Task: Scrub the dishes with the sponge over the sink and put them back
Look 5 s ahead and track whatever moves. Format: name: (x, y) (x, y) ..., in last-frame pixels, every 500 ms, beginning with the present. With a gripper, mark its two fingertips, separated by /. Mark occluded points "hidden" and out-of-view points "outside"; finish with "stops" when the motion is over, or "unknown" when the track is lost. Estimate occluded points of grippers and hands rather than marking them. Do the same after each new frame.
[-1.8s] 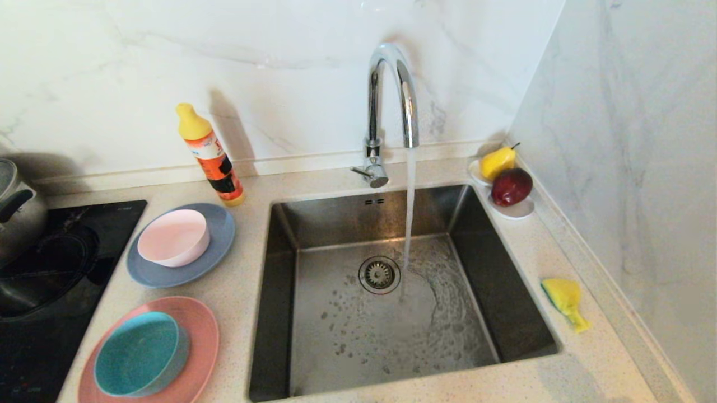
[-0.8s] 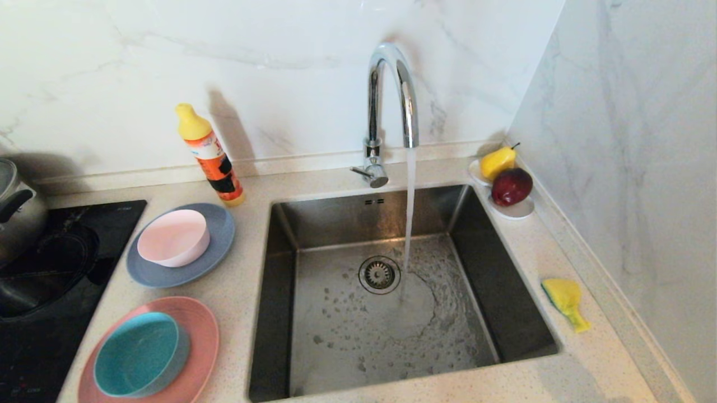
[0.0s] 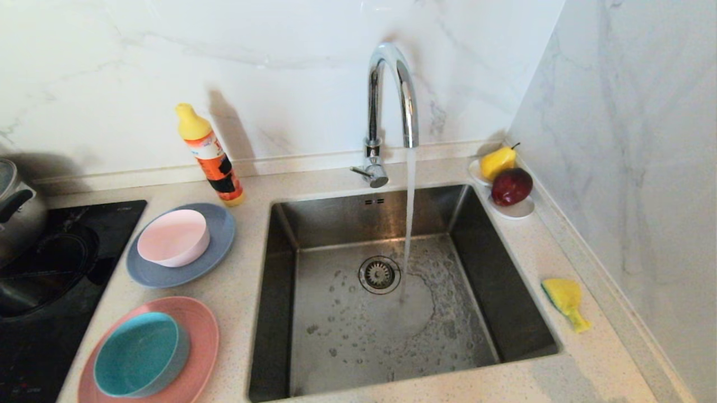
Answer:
robot's right gripper: outside outside (710, 341)/(711, 340) (635, 330)/(636, 330) (601, 347)/(619, 342) (575, 347)/(616, 338) (561, 339)/(609, 329) (555, 327)/(605, 317) (553, 320)/(602, 311) (567, 319)/(584, 316) (576, 318)/(577, 318)

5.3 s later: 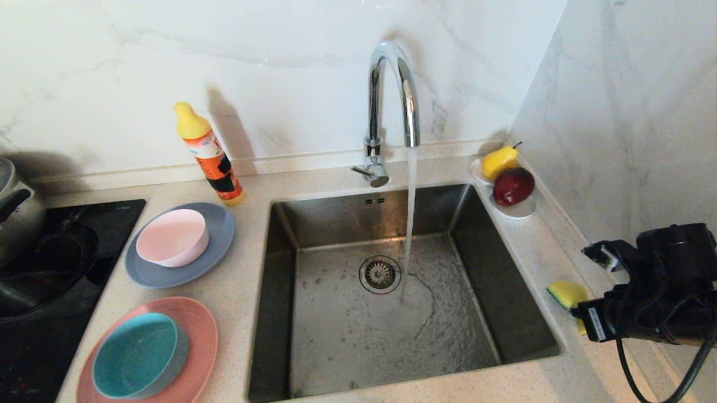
yellow and green sponge: (574, 306) (564, 320) (543, 332) (521, 344) (528, 350) (538, 355) (543, 359) (540, 362) (538, 362) (536, 359) (532, 357)
robot's left gripper: outside outside outside outside outside outside (39, 262)/(40, 261) (67, 295)/(102, 275) (81, 306)/(130, 272) (93, 302)/(145, 264) (102, 295)/(153, 256)
robot's right gripper: (578, 313)/(579, 313) (568, 326)/(569, 325) (558, 353)/(559, 352) (523, 348)/(524, 348) (535, 362)/(536, 361) (549, 364)/(550, 363) (545, 363)/(546, 362) (542, 366)/(543, 365) (540, 367)/(541, 366) (536, 365)/(537, 365) (533, 365)/(534, 364)

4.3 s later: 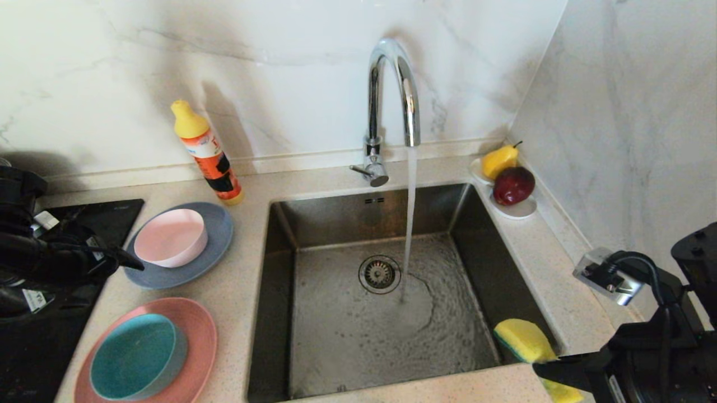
yellow and green sponge: (538, 360) (534, 358) (529, 355) (523, 349) (514, 341) (510, 339) (508, 339) (506, 339) (505, 338) (505, 338) (511, 338)
pink bowl: (174, 237) (174, 234) (175, 231) (176, 229) (173, 231) (164, 234) (155, 238) (147, 242) (136, 244) (118, 223) (95, 171)
blue plate: (179, 245) (179, 245) (179, 245) (179, 245) (175, 247) (166, 252) (156, 256) (149, 259) stops
robot's left gripper: (89, 303)/(139, 267) (99, 300)/(151, 262) (100, 284)/(151, 245) (113, 266)/(161, 230) (131, 268)/(175, 234) (110, 269)/(160, 238) (102, 277)/(154, 245) (104, 272)/(132, 254) (109, 269)/(110, 269) (90, 242)/(91, 242) (47, 186)/(47, 186)
robot's right gripper: (539, 365)/(540, 364) (533, 364)/(534, 363) (532, 360)/(533, 359) (521, 350)/(522, 350) (516, 345)/(517, 345) (512, 344)/(512, 344) (510, 343)/(511, 343) (509, 345)/(510, 345) (507, 343)/(508, 343) (507, 343)/(509, 343) (513, 343)/(514, 343)

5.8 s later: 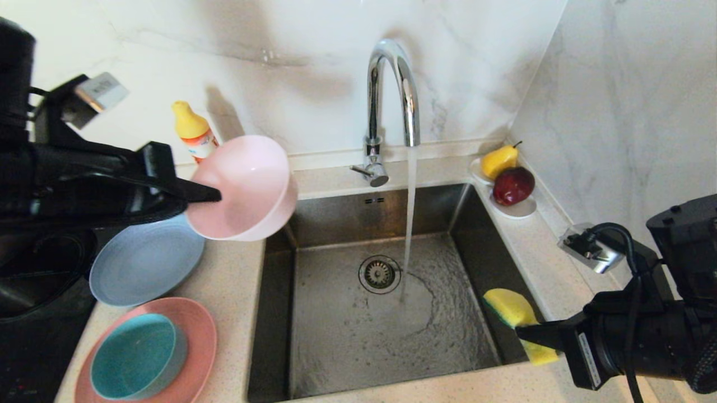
yellow and green sponge: (520, 325) (527, 316) (540, 307) (550, 306) (551, 308) (546, 314) (542, 320) (536, 325) (529, 327) (524, 331) (520, 338)
pink bowl: (242, 188) (337, 216) (379, 223) (400, 227) (402, 228) (372, 207) (343, 186) (316, 158) (290, 116) (267, 105) (279, 184)
robot's left gripper: (215, 196)/(216, 196) (307, 220)/(308, 220) (350, 224)/(350, 224) (372, 227)/(373, 227) (376, 231)/(376, 231) (353, 224)/(353, 224) (309, 201)/(310, 201) (284, 159)/(285, 159) (255, 116)/(256, 116) (230, 95)/(231, 95) (258, 170)/(259, 170)
robot's right gripper: (522, 330)/(523, 329) (528, 320)/(529, 319) (541, 310)/(542, 310) (551, 309)/(551, 309) (550, 310)/(551, 309) (549, 313)/(550, 313) (546, 322)/(546, 321) (537, 330)/(538, 330) (528, 329)/(529, 329) (525, 333)/(526, 333) (524, 334)/(525, 334)

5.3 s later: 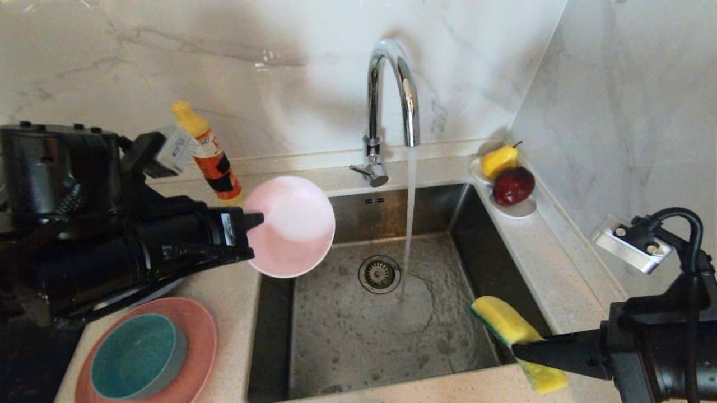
yellow and green sponge: (519, 343) (494, 351) (440, 334) (394, 317) (378, 289) (369, 273) (360, 266) (358, 258) (384, 246) (391, 252) (375, 280)
pink bowl: (286, 226) (309, 264) (344, 259) (356, 254) (357, 250) (356, 249) (356, 249) (355, 250) (355, 250) (354, 251) (355, 245)
robot's left gripper: (257, 217)/(258, 217) (277, 245)/(278, 245) (309, 244)/(309, 244) (320, 239)/(321, 239) (318, 236)/(319, 236) (318, 236)/(319, 236) (319, 237)/(320, 237) (317, 235)/(318, 235) (317, 236)/(318, 236) (315, 239)/(316, 239) (317, 230)/(317, 230)
robot's right gripper: (517, 346)/(518, 346) (504, 356)/(504, 355) (437, 336)/(437, 335) (389, 317)/(390, 317) (375, 290)/(376, 290) (373, 271)/(374, 271) (353, 286)/(354, 286) (357, 255)/(358, 255) (386, 246)/(387, 246) (405, 252)/(406, 253) (378, 286)/(379, 286)

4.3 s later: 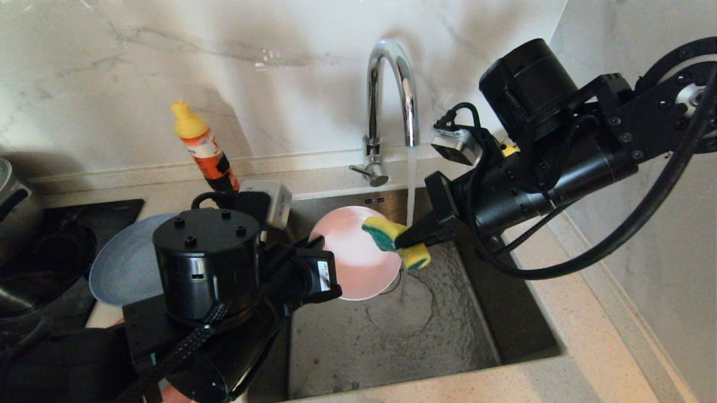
yellow and green sponge: (397, 242) (381, 272) (361, 290) (360, 260) (399, 233) (448, 222) (531, 249) (608, 271) (625, 269) (607, 266) (594, 271)
pink bowl: (354, 253) (355, 246) (357, 243) (358, 244) (357, 244) (355, 240) (372, 225) (388, 211) (389, 215) (393, 220) (386, 236)
robot's left gripper: (316, 239)/(317, 239) (316, 235)/(317, 235) (318, 228)/(319, 228) (319, 233)/(320, 233) (318, 233)/(318, 233) (316, 229)/(317, 229) (330, 240)/(331, 240) (354, 216)/(355, 215) (361, 220)/(362, 220) (364, 224)/(365, 223) (359, 242)/(359, 242)
robot's right gripper: (401, 244)/(402, 244) (389, 273)/(390, 273) (358, 304)/(360, 304) (359, 261)/(360, 261) (406, 234)/(407, 234) (445, 225)/(446, 225) (516, 238)/(517, 239) (610, 280)/(610, 280) (613, 266)/(614, 266) (599, 270)/(600, 270) (591, 277)/(592, 277)

